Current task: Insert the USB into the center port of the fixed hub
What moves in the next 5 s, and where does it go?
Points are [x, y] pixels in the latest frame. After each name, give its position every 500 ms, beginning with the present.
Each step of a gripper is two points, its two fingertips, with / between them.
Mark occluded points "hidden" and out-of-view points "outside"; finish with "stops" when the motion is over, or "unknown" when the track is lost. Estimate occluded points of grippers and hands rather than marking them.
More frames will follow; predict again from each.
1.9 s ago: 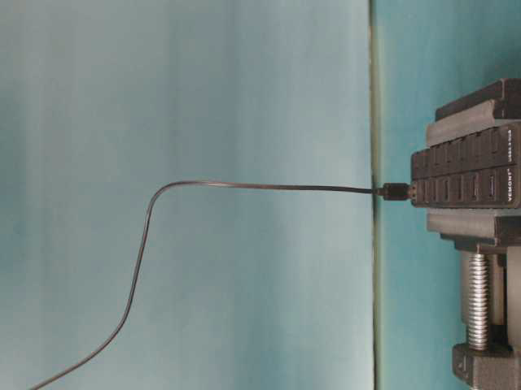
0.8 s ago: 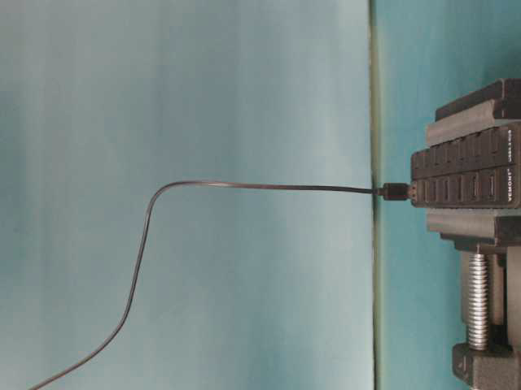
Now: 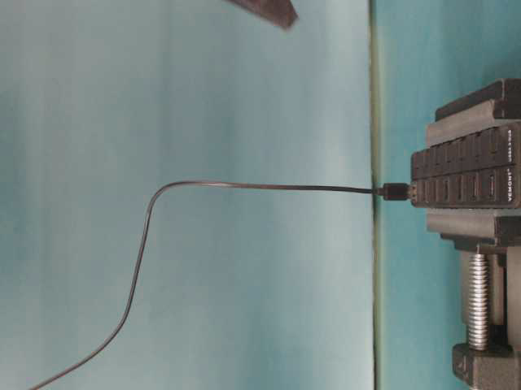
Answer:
black USB plug with cable: [396, 192] [396, 192] [396, 192] [396, 192] [396, 192] [396, 192] [396, 192] [396, 192] [396, 192] [391, 193] [369, 193]
black robot gripper: [291, 24]/[289, 21] [324, 92]/[321, 90] [351, 133]/[349, 130] [367, 152]/[364, 150] [373, 164]/[373, 161] [389, 190]/[390, 185] [399, 197]/[401, 192] [391, 197]/[395, 193] [391, 199]/[393, 195] [384, 201]/[386, 196] [360, 202]/[361, 197]

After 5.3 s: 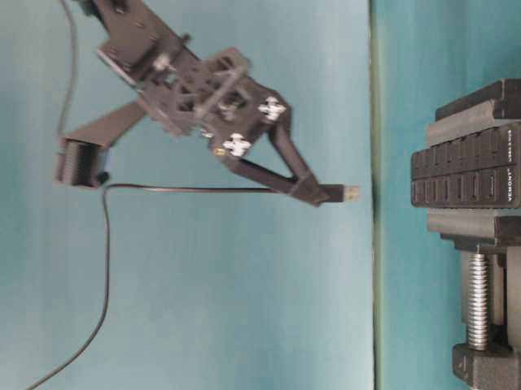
black USB plug with cable: [334, 193] [331, 197] [351, 200] [387, 198] [404, 196] [415, 192] [423, 192] [423, 192] [422, 190] [422, 188] [425, 192]
black robot gripper: [322, 202]/[324, 197] [317, 206]/[318, 201] [336, 210]/[338, 204] [370, 208]/[373, 203] [388, 206]/[391, 201] [398, 204]/[401, 198] [407, 203]/[410, 197] [407, 203]/[410, 197] [406, 201]/[409, 197] [406, 201]/[409, 196] [410, 206]/[413, 200]

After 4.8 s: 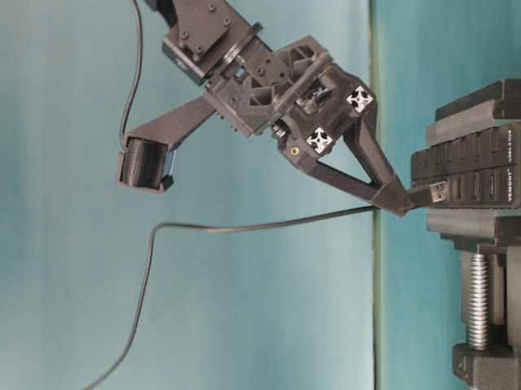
black USB plug with cable: [422, 196] [428, 187] stops
black robot gripper: [407, 211]/[410, 206] [414, 197]/[418, 192] [414, 197]/[418, 192] [418, 199]/[422, 193] [421, 202]/[425, 195] [423, 202]/[427, 196] [424, 203]/[428, 196] [428, 203]/[429, 197] [439, 199]/[432, 193] [442, 194]/[432, 189] [421, 171]/[412, 168]

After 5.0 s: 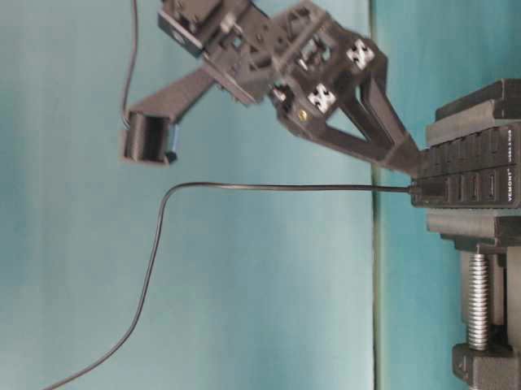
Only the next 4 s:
black robot gripper: [423, 173]/[414, 170] [391, 145]/[381, 143] [372, 139]/[359, 137] [362, 123]/[348, 124] [359, 126]/[346, 128] [359, 126]/[346, 128] [360, 125]/[346, 127] stops

